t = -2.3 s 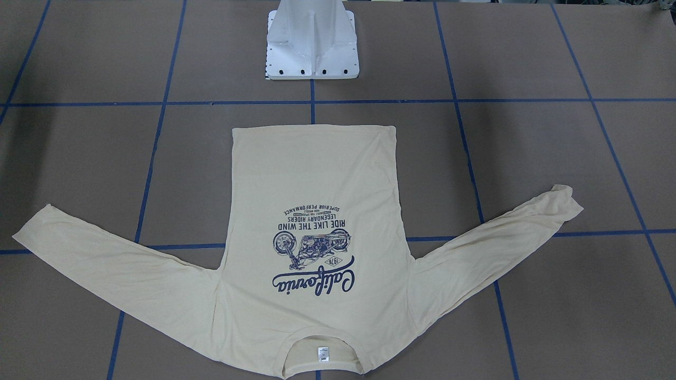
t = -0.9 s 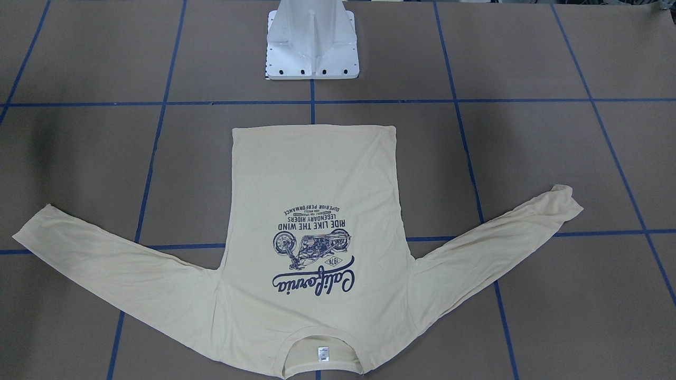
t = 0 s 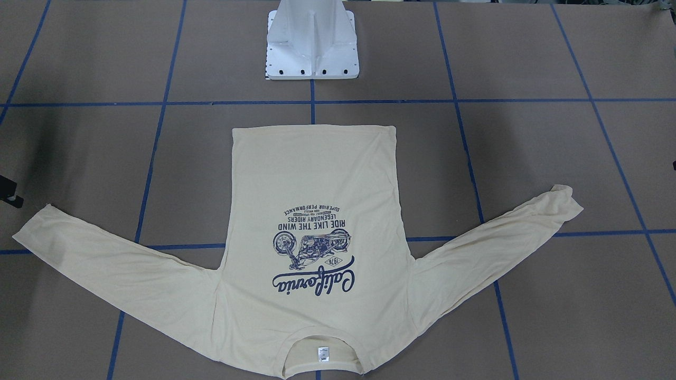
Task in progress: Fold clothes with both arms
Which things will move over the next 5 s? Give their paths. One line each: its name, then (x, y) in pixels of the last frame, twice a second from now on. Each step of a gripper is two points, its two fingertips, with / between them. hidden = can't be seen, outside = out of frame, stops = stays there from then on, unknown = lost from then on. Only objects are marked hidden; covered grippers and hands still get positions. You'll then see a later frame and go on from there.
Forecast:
cream long-sleeve printed shirt: (307, 259) (307, 259) (307, 259) (307, 259) (307, 259) (308, 259) (314, 258) (326, 258) (333, 257) (338, 255) (338, 255)
robot's right gripper: (18, 203)/outside (45, 215)/(4, 221) (51, 220)/(11, 226) (56, 219)/(17, 224) (55, 222)/(28, 226) (45, 231)/(44, 231) (65, 243)/(64, 243) (160, 256)/(159, 256) (287, 257)/(286, 257) (343, 259)/(343, 259) (349, 256)/(338, 260)

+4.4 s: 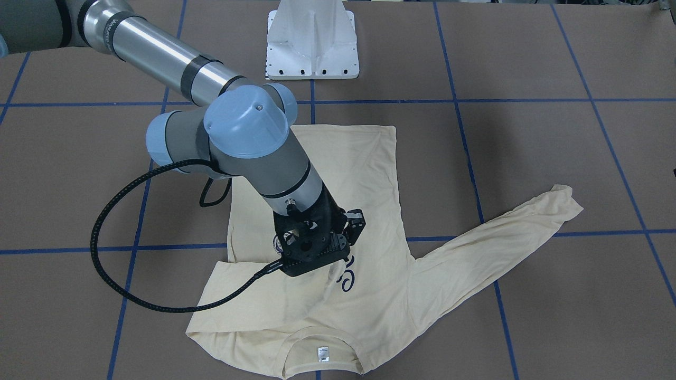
robot's left gripper: outside outside outside outside/(673, 190) outside/(652, 194) stops
robot's right gripper: (342, 259)/(342, 259) (348, 257)/(340, 259) (366, 251)/(329, 260) (360, 251)/(316, 258) (352, 256)/(309, 263) (362, 271)/(322, 280) (362, 277)/(328, 284) (355, 281)/(331, 286) (357, 281)/(348, 283) (364, 277)/(364, 277) (377, 272)/(377, 272)

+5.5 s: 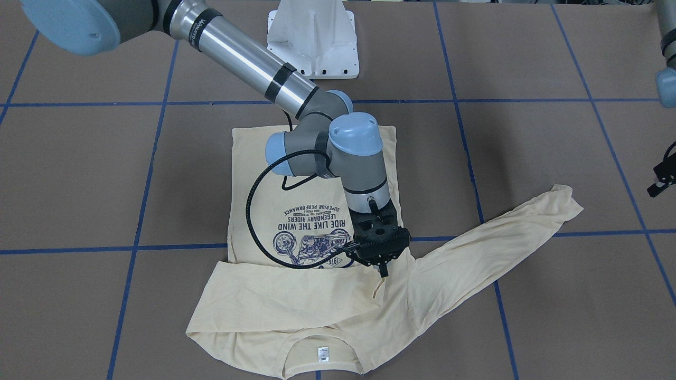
robot's left gripper: outside/(650, 195) outside/(650, 195) outside/(650, 196) outside/(636, 204) (622, 208)/(586, 206) (588, 199)/(557, 202) (595, 199)/(564, 204) (593, 202)/(562, 207) (584, 203)/(555, 207) stops
robot's right gripper: (383, 275)/(383, 275) (391, 280)/(390, 280) (411, 271)/(386, 277) (409, 260)/(365, 269) (347, 252)/(300, 260) (286, 243)/(238, 252) (278, 238)/(230, 248) (276, 239)/(228, 249) stops

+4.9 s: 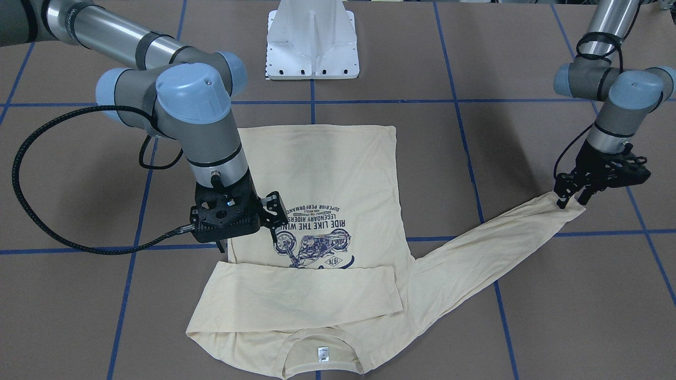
cream long-sleeve printed shirt: (338, 255) (338, 255) (337, 255) (336, 256) (327, 257) (321, 257) stops
robot's left gripper: (579, 204)/(559, 207) (575, 205)/(561, 207) (566, 206)/(565, 206) (539, 198)/(538, 198) (474, 209)/(473, 210) (388, 233)/(386, 233) (328, 264)/(327, 264) (292, 241)/(290, 241) (290, 251)/(288, 251) (276, 253)/(274, 253) (257, 224)/(228, 218)
robot's right gripper: (273, 240)/(225, 249) (271, 241)/(224, 250) (268, 241)/(221, 250) (244, 243)/(197, 251) (168, 245)/(121, 249) (106, 241)/(56, 245) (88, 245)/(37, 248) stops

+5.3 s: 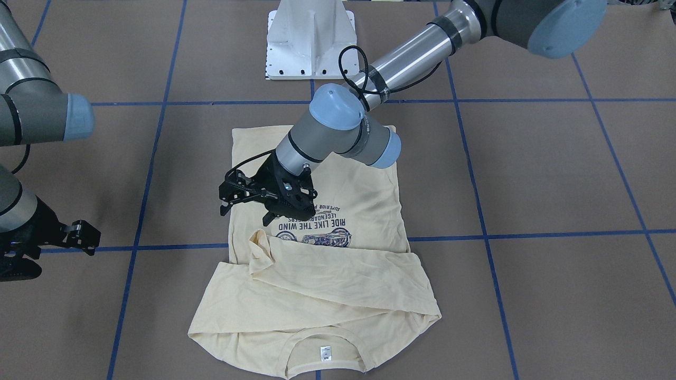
robot's left gripper: (263, 225)/(224, 215) (299, 221)/(262, 213) (365, 184)/(328, 178) (395, 154)/(359, 145) (394, 145)/(358, 135) stops
robot's right gripper: (94, 250)/(43, 254) (128, 239)/(82, 242) (181, 187)/(141, 189) (234, 151)/(200, 152) (249, 133)/(218, 135) (250, 130)/(220, 132) (248, 130)/(229, 131) (248, 129)/(230, 130) (240, 127)/(240, 127) (241, 126)/(241, 126) (242, 118)/(242, 118)

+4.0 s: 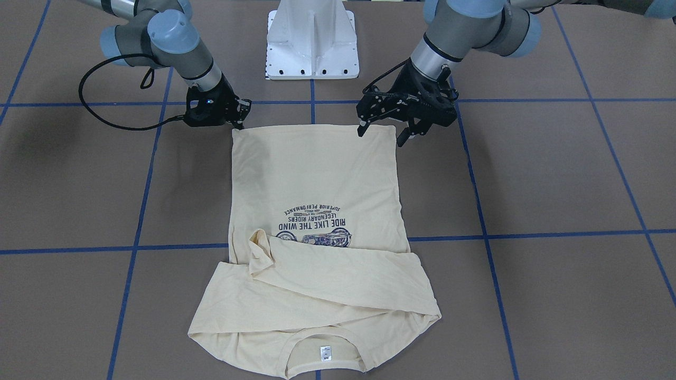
robot's right gripper: (240, 127)/(240, 127) (241, 126)/(241, 126) (242, 118)/(242, 118) (243, 118)/(243, 118) (250, 121)/(239, 122) (260, 126)/(228, 127) (258, 131)/(227, 132) (255, 133)/(227, 133) (249, 135)/(233, 134) stops

